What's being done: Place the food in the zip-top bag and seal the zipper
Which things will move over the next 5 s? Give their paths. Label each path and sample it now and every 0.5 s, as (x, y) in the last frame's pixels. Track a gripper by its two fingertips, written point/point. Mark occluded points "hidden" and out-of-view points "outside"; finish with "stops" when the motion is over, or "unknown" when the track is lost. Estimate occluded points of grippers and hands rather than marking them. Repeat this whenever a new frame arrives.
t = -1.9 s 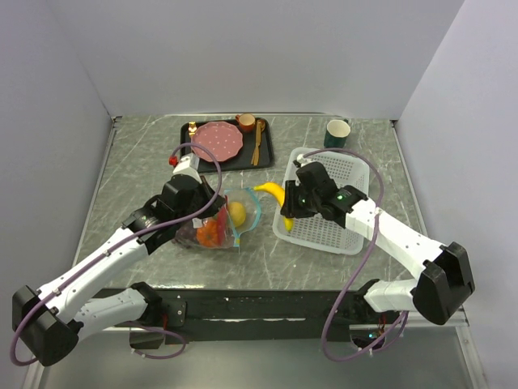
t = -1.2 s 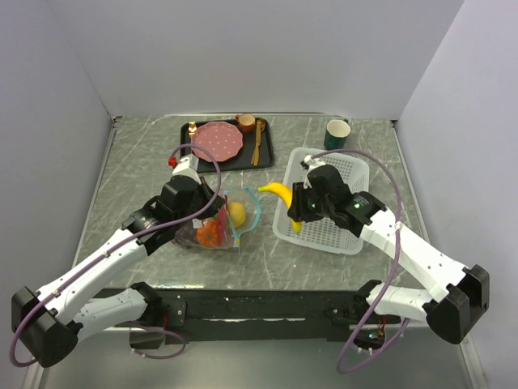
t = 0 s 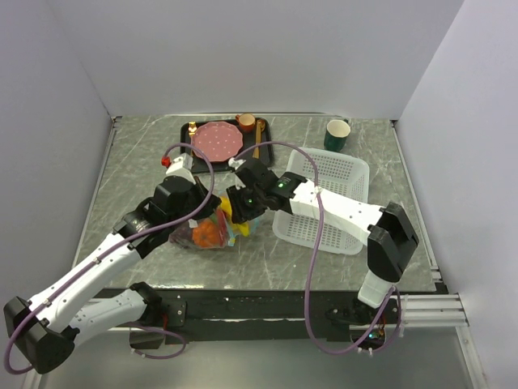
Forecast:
yellow banana: (231, 213) (227, 206) (225, 203) (226, 205) (230, 206) (233, 207) (233, 207) (232, 206) (231, 206) (230, 203) (231, 195)
red chili pepper: (220, 222) (221, 219) (222, 217) (220, 220) (221, 220) (222, 219) (222, 219) (221, 218) (221, 218) (219, 217) (222, 211)
robot's right gripper: (234, 220)/(242, 217) (227, 216)/(235, 212) (227, 209)/(236, 205) (220, 216)/(232, 211) (233, 216)/(250, 210) (256, 209)/(263, 209) (243, 206)/(252, 205) (250, 206)/(258, 204) (247, 209)/(255, 209) (250, 212)/(250, 212) (243, 189)/(243, 189)

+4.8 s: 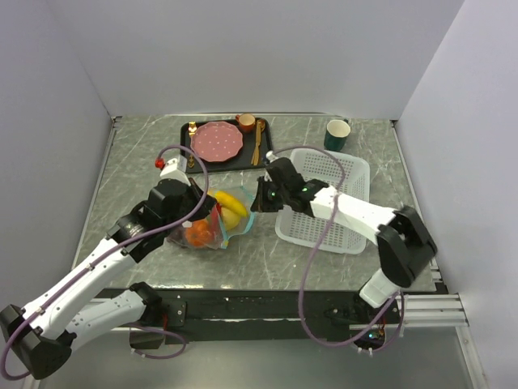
yellow banana: (229, 201) (235, 182) (246, 185) (254, 185) (250, 186) stops
clear zip-top bag with blue zipper: (215, 219) (232, 208) (242, 210) (252, 211) (256, 211) stops
yellow lemon: (230, 217) (247, 198) (258, 201) (266, 200) stops
small orange pumpkin: (197, 233) (222, 216) (235, 225) (243, 226) (246, 226) (247, 226) (248, 225) (248, 225) (246, 225) stops
dark purple grapes: (176, 235) (215, 229) (219, 226) (223, 224) (226, 224) (228, 222) stops
red chili pepper: (216, 216) (234, 199) (244, 201) (252, 203) stops
robot's left gripper: (215, 200)/(215, 200) (226, 197)/(226, 197) (242, 197)/(242, 197) (264, 204)/(277, 203) (236, 229)/(248, 226) (251, 251)/(259, 243) (255, 246)/(261, 238) (259, 241)/(261, 238) (258, 239)/(258, 239) (253, 236)/(253, 236) (253, 236)/(253, 236)
robot's right gripper: (252, 208)/(252, 208) (239, 186)/(239, 186) (265, 196)/(265, 196) (288, 197)/(288, 197) (291, 196)/(291, 196) (291, 196)/(291, 196) (290, 195)/(290, 195) (289, 195)/(289, 195) (287, 191)/(302, 196) (271, 235)/(278, 238) (259, 242)/(266, 244)

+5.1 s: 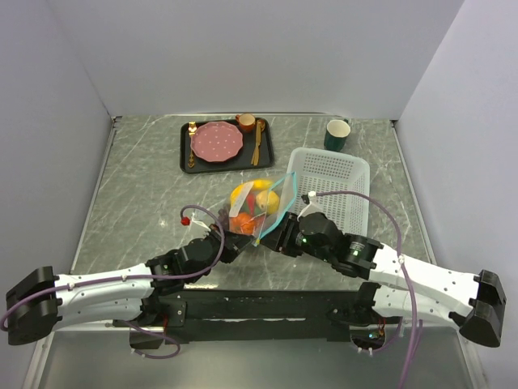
robot's left gripper: (253, 236)/(253, 236) (253, 236)/(253, 236) (253, 236)/(253, 236) (252, 237)/(252, 237) (248, 240)/(248, 240) (249, 243)/(250, 240) (248, 244)/(251, 239) (247, 243)/(249, 237) (248, 245)/(250, 239) (252, 242)/(253, 235) (256, 240)/(257, 234)
robot's right gripper: (261, 240)/(268, 242) (257, 239)/(264, 242) (256, 239)/(261, 240) (258, 239)/(259, 239) (259, 237)/(260, 238) (255, 236)/(256, 236) (253, 240)/(254, 240) (257, 242)/(258, 242) (262, 231)/(263, 232) stops

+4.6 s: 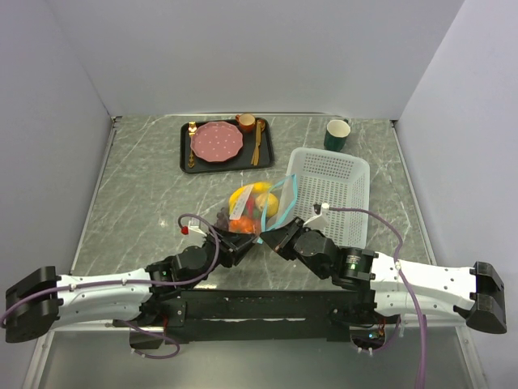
yellow banana: (248, 191) (248, 191) (248, 192) (248, 193) (247, 196) (246, 197) (246, 197) (246, 198) (245, 200) (245, 201) (248, 204)
clear zip-top bag with blue zipper: (257, 209) (257, 209) (257, 210) (256, 212) (255, 214) (254, 216) (254, 215) (254, 215) (253, 217) (254, 220) (255, 225)
yellow lemon: (266, 204) (266, 204) (266, 205) (266, 206) (265, 209) (265, 211) (265, 211) (265, 211) (264, 213) (264, 216) (265, 219)
small orange pumpkin: (242, 227) (242, 227) (240, 226) (239, 227) (237, 231) (239, 233) (239, 232) (239, 232) (236, 234) (237, 237) (238, 240)
red chili pepper: (250, 207) (250, 207) (250, 207) (249, 209) (247, 211) (247, 214) (247, 213) (247, 214) (246, 216) (246, 218) (249, 220)
robot's left gripper: (253, 241)/(255, 234) (256, 240)/(257, 234) (253, 235)/(253, 235) (252, 237)/(252, 237) (250, 238)/(250, 238) (250, 242)/(250, 242) (250, 245)/(252, 240) (254, 241)/(254, 241) (252, 242)/(252, 242) (252, 247)/(252, 247) (252, 254)/(252, 254)

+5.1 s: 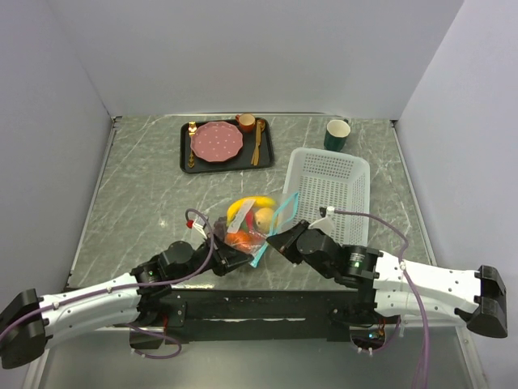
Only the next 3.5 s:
robot's left gripper: (252, 256)/(252, 256) (249, 257)/(249, 257) (243, 255)/(243, 255) (240, 253)/(240, 253) (238, 253)/(238, 253) (237, 252)/(237, 252) (221, 244)/(234, 233) (194, 209)/(218, 199)
robot's right gripper: (270, 238)/(270, 238) (286, 227)/(286, 227) (297, 213)/(298, 214) (300, 206)/(301, 206) (302, 201)/(303, 202) (300, 193)/(309, 200) (321, 181)/(340, 194) (353, 176)/(374, 194)

